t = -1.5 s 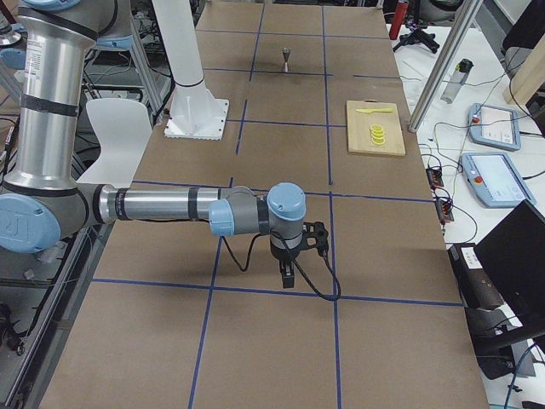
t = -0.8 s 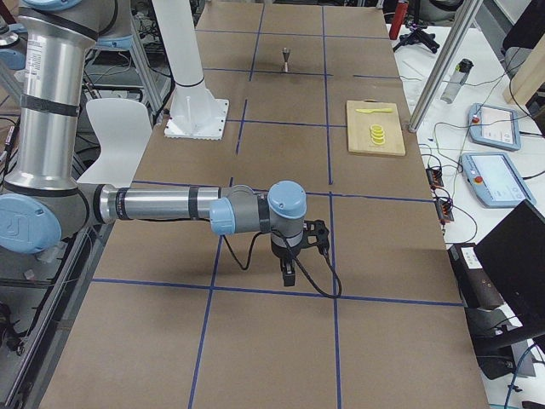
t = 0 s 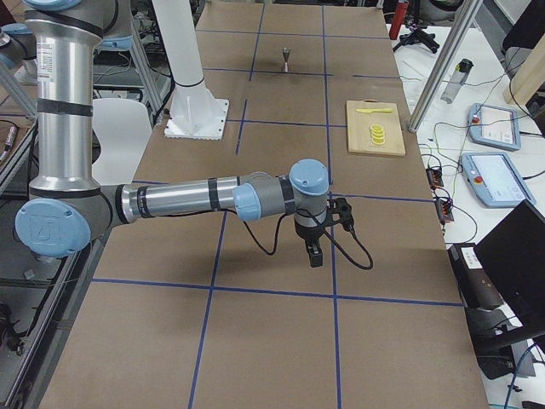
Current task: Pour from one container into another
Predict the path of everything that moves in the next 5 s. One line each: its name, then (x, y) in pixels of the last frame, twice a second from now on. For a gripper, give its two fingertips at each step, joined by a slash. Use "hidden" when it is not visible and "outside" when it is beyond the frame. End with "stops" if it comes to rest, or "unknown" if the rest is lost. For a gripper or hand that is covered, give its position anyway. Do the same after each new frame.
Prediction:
robot's left gripper: outside outside outside/(322, 1) outside/(312, 4) outside/(309, 7) (306, 17)/(301, 26) (297, 34)/(292, 42) (293, 43)/(288, 50) (291, 44)/(288, 52) (291, 47)/(287, 55) (289, 52)/(286, 61)
robot's right gripper: (307, 238)/(314, 264) (313, 231)/(322, 257) (316, 224)/(325, 250) (315, 224)/(324, 250) stops

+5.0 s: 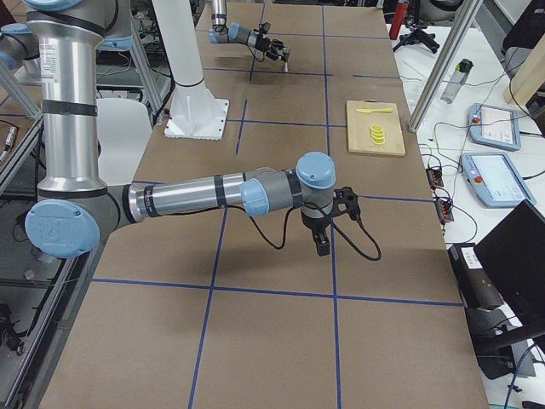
steel jigger: (286, 60) (286, 60) (286, 60) (286, 60) (286, 60) (286, 60) (287, 59) (288, 56) (292, 58) (298, 62) (303, 68)
robot's left gripper: (289, 53)/(285, 61) (288, 56)/(285, 65) (288, 58)/(285, 66) (288, 59)/(285, 67) (288, 60)/(285, 67) (288, 61)/(285, 67) (289, 62)/(288, 64) (290, 59)/(290, 61) (294, 57)/(293, 59) (300, 60)/(297, 62) (306, 71)/(302, 73)

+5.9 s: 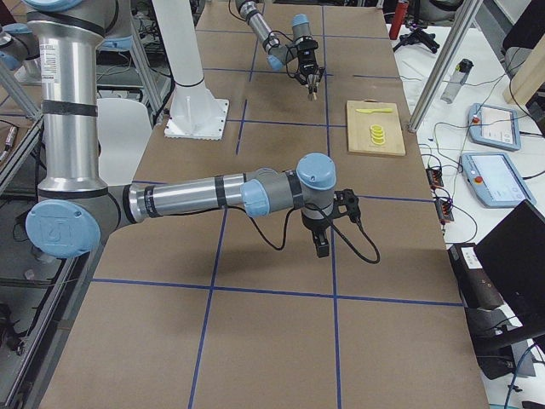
steel jigger: (313, 87) (313, 95) (310, 97) stops
robot's left gripper: (315, 94)/(311, 95) (315, 102)/(310, 102) stops
robot's right gripper: (313, 227)/(321, 253) (314, 226)/(320, 253) (317, 215)/(321, 242) (316, 207)/(321, 234) (309, 180)/(310, 204) (296, 167)/(295, 188) (289, 166)/(287, 186) (285, 166)/(283, 185) (284, 170)/(283, 188) (286, 175)/(285, 192) (286, 180)/(285, 197)

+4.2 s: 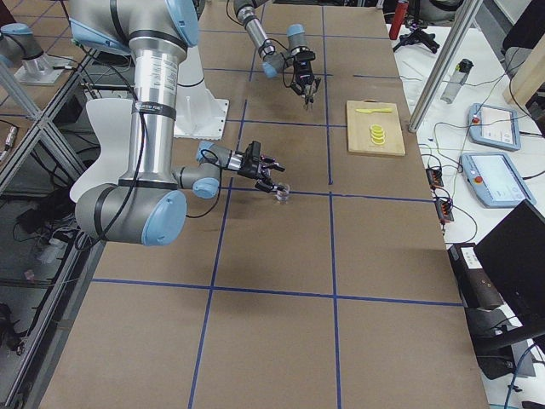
small clear glass cup: (283, 193) (283, 193) (283, 193) (283, 193) (283, 193) (285, 192) (287, 190) (294, 178) (304, 156) (314, 129) (322, 107)
robot's right gripper: (285, 171)/(284, 189) (286, 177)/(285, 194) (286, 181)/(285, 198) (287, 183)/(286, 199) (289, 188)/(288, 198) (289, 189)/(289, 198) (293, 187)/(292, 196) (300, 178)/(300, 186) (305, 156)/(307, 161) (319, 124)/(322, 128) (328, 104)/(329, 110)

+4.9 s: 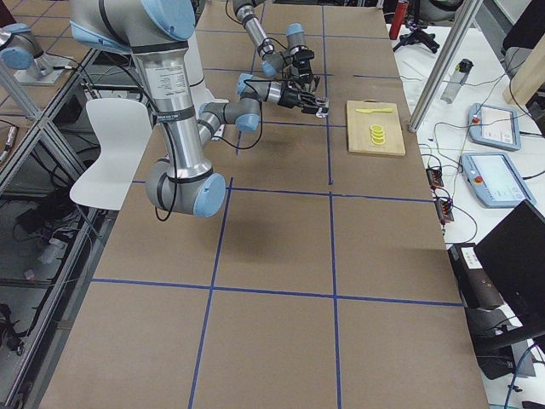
small clear glass cup: (322, 108) (320, 104) (319, 100) (316, 96) (312, 91) (312, 90) (312, 88) (312, 87) stops
robot's right gripper: (327, 106)/(328, 112) (332, 97)/(333, 102) (327, 100)/(329, 103) (319, 95)/(321, 96) (316, 94)/(318, 93) (314, 92)/(317, 91) (315, 90)/(318, 89) (315, 90)/(318, 87) (316, 90)/(319, 87) (316, 88)/(320, 84) (317, 87)/(320, 82)

